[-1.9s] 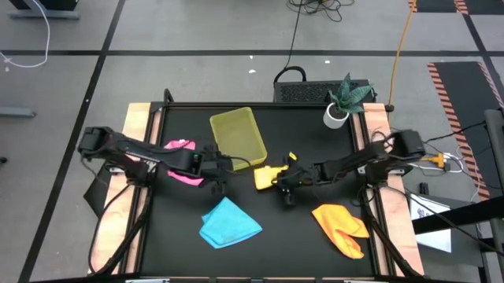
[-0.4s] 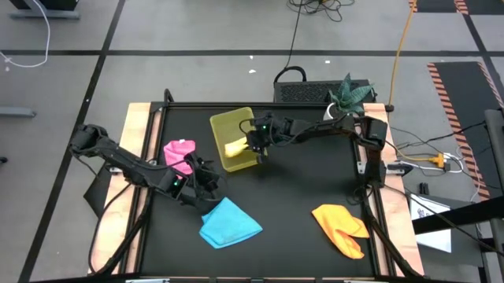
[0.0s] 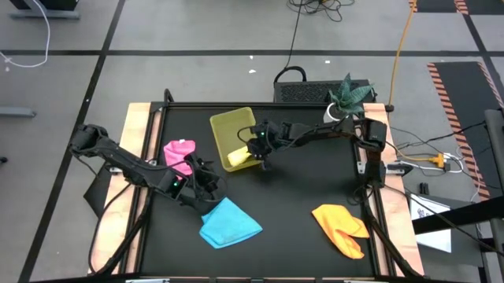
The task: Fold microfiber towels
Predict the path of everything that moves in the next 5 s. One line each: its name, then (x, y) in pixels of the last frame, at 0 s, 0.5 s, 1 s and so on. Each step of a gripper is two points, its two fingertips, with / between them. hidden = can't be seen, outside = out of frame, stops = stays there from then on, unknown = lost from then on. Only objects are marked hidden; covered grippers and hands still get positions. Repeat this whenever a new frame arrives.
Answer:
yellow microfiber towel: (240, 156) (244, 159) (244, 159) (249, 157) (252, 156) (253, 156) (257, 155) (262, 153) (263, 153) (260, 153) (259, 147)
yellow-green plastic bin: (238, 139) (240, 141) (240, 141) (245, 140) (246, 140) (246, 140) (248, 140) (254, 139) (254, 139) (250, 141) (248, 142)
left gripper: (215, 198)/(217, 194) (215, 198)/(217, 194) (217, 197)/(219, 193) (217, 197)/(220, 193) (222, 171)/(222, 167) (230, 153)/(230, 149) (238, 153)/(238, 149) (246, 151)/(247, 147) (242, 149)/(243, 145) (242, 152)/(244, 148) (246, 157)/(247, 153)
right gripper: (247, 153)/(245, 149) (250, 152)/(249, 148) (251, 153)/(250, 149) (253, 153)/(250, 147) (257, 175)/(255, 169) (269, 184)/(269, 180) (288, 192)/(287, 189) (294, 190)/(293, 188) stops

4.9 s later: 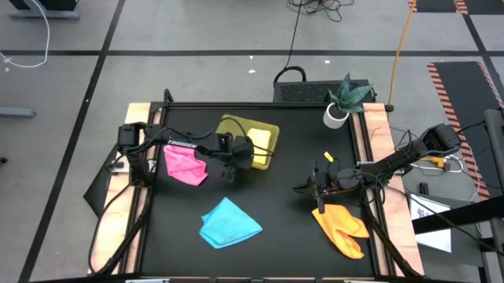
yellow microfiber towel: (257, 148) (264, 145) (265, 147) (265, 140) stops
yellow-green plastic bin: (247, 141) (253, 143) (254, 145) (256, 136) (255, 130) (253, 132) stops
left gripper: (244, 156)/(246, 153) (254, 158)/(254, 154) (255, 157)/(255, 154) (256, 144)/(256, 140) (256, 130)/(255, 126) (258, 130)/(256, 126) (261, 133)/(260, 129) (262, 132)/(261, 129) (264, 132)/(262, 128) (255, 130)/(253, 126) (258, 132)/(256, 128)
right gripper: (294, 190)/(293, 188) (294, 190)/(293, 188) (293, 189)/(292, 186) (290, 178)/(289, 175) (290, 160)/(290, 157) (287, 149)/(287, 145) (281, 145)/(281, 141) stops

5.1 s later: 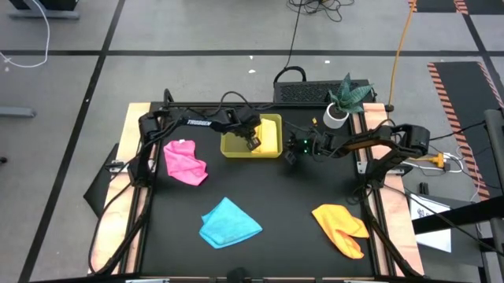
orange microfiber towel: (341, 229) (341, 229) (341, 229) (341, 229) (341, 229) (342, 229) (343, 230) (344, 231) (320, 228) (295, 225) (297, 231)
left gripper: (259, 132)/(257, 128) (264, 132)/(262, 128) (256, 128)/(254, 124) (241, 139)/(240, 135) (220, 199)/(222, 195) (209, 226)/(213, 223) (234, 197)/(233, 193) (235, 191)/(235, 188) (235, 194)/(235, 191) stops
right gripper: (282, 145)/(282, 141) (281, 145)/(281, 141) (282, 146)/(282, 142) (283, 151)/(283, 147) (291, 163)/(290, 159) (292, 194)/(291, 189) (317, 220)/(310, 209) (320, 222)/(317, 219) (307, 219)/(304, 215) (293, 215)/(291, 211) (299, 209)/(297, 206)

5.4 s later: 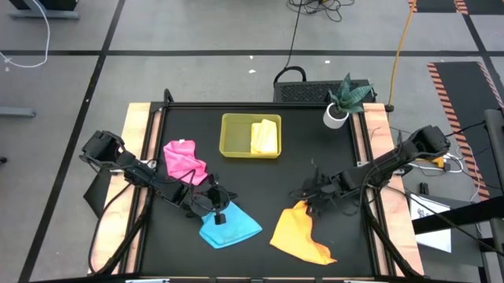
orange microfiber towel: (298, 237) (297, 235) (275, 188) (272, 191) (272, 199) stops
left gripper: (237, 197)/(236, 194) (237, 197)/(236, 194) (238, 197)/(237, 194) (238, 196)/(237, 194) (238, 195)/(238, 192) (239, 194)/(238, 191) (246, 197)/(245, 194) (259, 200)/(260, 190) (267, 202)/(268, 189) (267, 203)/(268, 193) (269, 204)/(271, 194)
right gripper: (304, 204)/(302, 201) (295, 202)/(293, 198) (293, 194)/(293, 190) (297, 216)/(295, 211) (293, 193)/(291, 185) (284, 173)/(285, 166) (275, 180)/(278, 176) (271, 187)/(275, 184) (272, 191)/(275, 188) (274, 193)/(276, 190) (274, 196)/(276, 193)

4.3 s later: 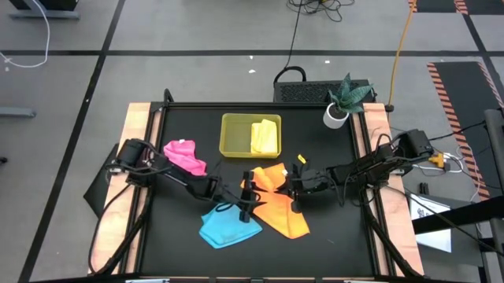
orange microfiber towel: (275, 200) (275, 200) (276, 200) (276, 200) (276, 200) (272, 205) (269, 205) (266, 204) (265, 200) (267, 194) (273, 186)
left gripper: (266, 203)/(267, 193) (269, 204)/(270, 194) (271, 204)/(273, 195) (276, 207)/(279, 195) (270, 201)/(271, 197) (243, 211)/(245, 208) (239, 205)/(241, 202) (234, 200)/(236, 197) (225, 191)/(226, 188) (221, 176)/(220, 173) (229, 167)/(228, 163)
right gripper: (274, 192)/(276, 189) (274, 195)/(276, 192) (274, 198)/(276, 195) (275, 198)/(277, 195) (275, 198)/(276, 194) (290, 219)/(287, 210) (292, 216)/(291, 209) (295, 213)/(295, 208) (304, 204)/(305, 201) (321, 194)/(321, 186) (326, 189)/(328, 175)

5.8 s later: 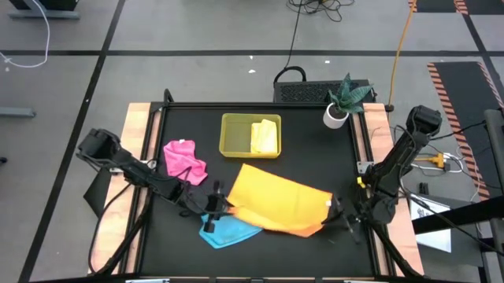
orange microfiber towel: (278, 201) (274, 206) (272, 207) (279, 203) (284, 203) (285, 210) (285, 217) (285, 218) (282, 213) stops
blue microfiber towel: (228, 224) (228, 224) (226, 222) (216, 212) (210, 206) stops
left gripper: (234, 215)/(235, 206) (221, 227)/(223, 218) (211, 233)/(214, 223) (201, 220)/(204, 212) (202, 210)/(205, 203) (221, 205)/(223, 199) (239, 200)/(240, 195) (249, 193)/(249, 189) (246, 189)/(247, 184) stops
right gripper: (321, 223)/(330, 207) (303, 223)/(304, 213) (285, 220)/(283, 215) (290, 210)/(287, 205) (293, 206)/(291, 201) (295, 210)/(293, 206) (297, 214)/(295, 210) (298, 208)/(296, 204) (301, 192)/(300, 188) (298, 186)/(297, 183) (291, 187)/(290, 184)

